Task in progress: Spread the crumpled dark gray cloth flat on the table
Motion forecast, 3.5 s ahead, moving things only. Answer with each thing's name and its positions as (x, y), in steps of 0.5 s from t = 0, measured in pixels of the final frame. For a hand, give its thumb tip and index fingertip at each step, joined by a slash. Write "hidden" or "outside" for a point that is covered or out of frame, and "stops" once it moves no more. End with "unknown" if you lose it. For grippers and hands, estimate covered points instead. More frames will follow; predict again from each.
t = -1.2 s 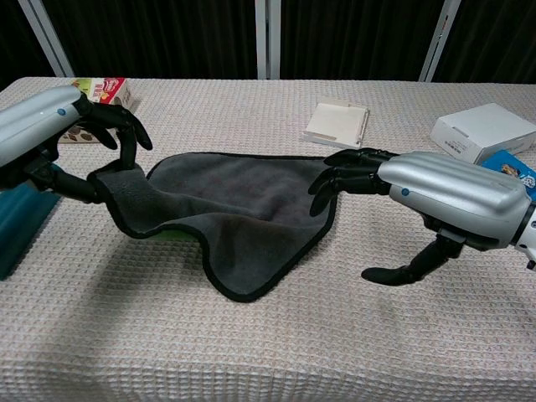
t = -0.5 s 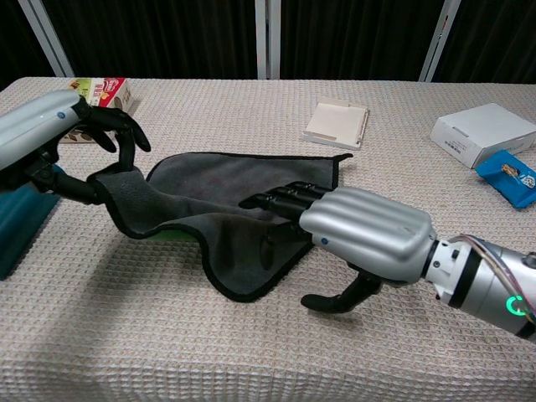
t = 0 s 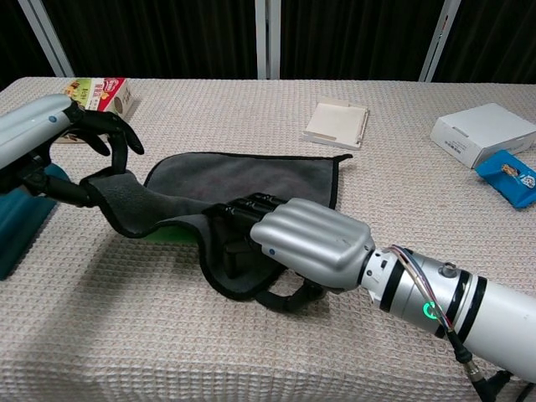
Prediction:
dark gray cloth with green underside: (227, 209) (230, 173) (232, 115) (225, 42) (230, 137) (248, 187) (250, 205) (250, 211)
left robot hand: (97, 199)/(118, 173) (107, 146)/(126, 123) (119, 93)/(136, 73) outside (104, 155)/(111, 139) (123, 248)/(122, 235) (118, 279)/(139, 231) outside
right robot hand: (255, 295)/(232, 275) (276, 177)/(261, 162) (299, 63)/(286, 46) outside (346, 115)/(337, 105) (382, 225)/(374, 217) (401, 264)/(363, 204) outside

